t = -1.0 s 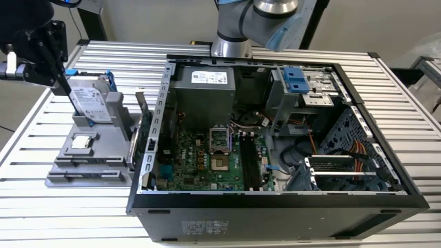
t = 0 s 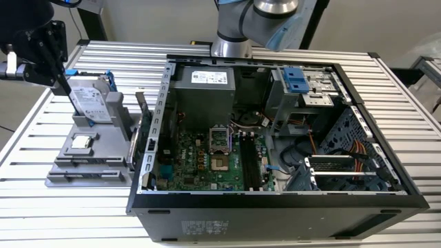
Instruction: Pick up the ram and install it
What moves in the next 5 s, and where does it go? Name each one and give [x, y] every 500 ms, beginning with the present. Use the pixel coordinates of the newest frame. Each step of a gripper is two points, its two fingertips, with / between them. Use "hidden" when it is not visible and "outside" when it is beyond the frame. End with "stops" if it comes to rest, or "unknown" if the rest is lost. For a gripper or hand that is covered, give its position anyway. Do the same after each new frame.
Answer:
gripper: [63, 92]/[63, 92] [69, 69]/[50, 107] [69, 69]/[49, 107] [68, 69]/[49, 107] [68, 69]/[50, 107] [68, 69]/[50, 107] [68, 69]/[50, 107] [69, 69]/[50, 108] [70, 71]/[51, 110] [71, 73]/[53, 112] [72, 75]/[54, 114]

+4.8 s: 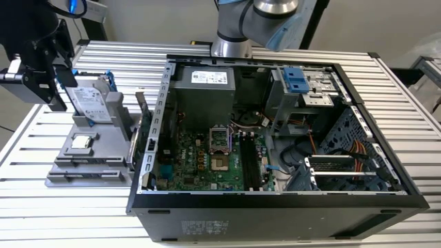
gripper: [71, 74]/[54, 113] [72, 76]/[55, 115] [73, 77]/[55, 116] [73, 77]/[56, 116] [74, 79]/[57, 117] [74, 80]/[58, 119] [75, 82]/[59, 120] [76, 84]/[60, 122] [77, 85]/[61, 123] stops

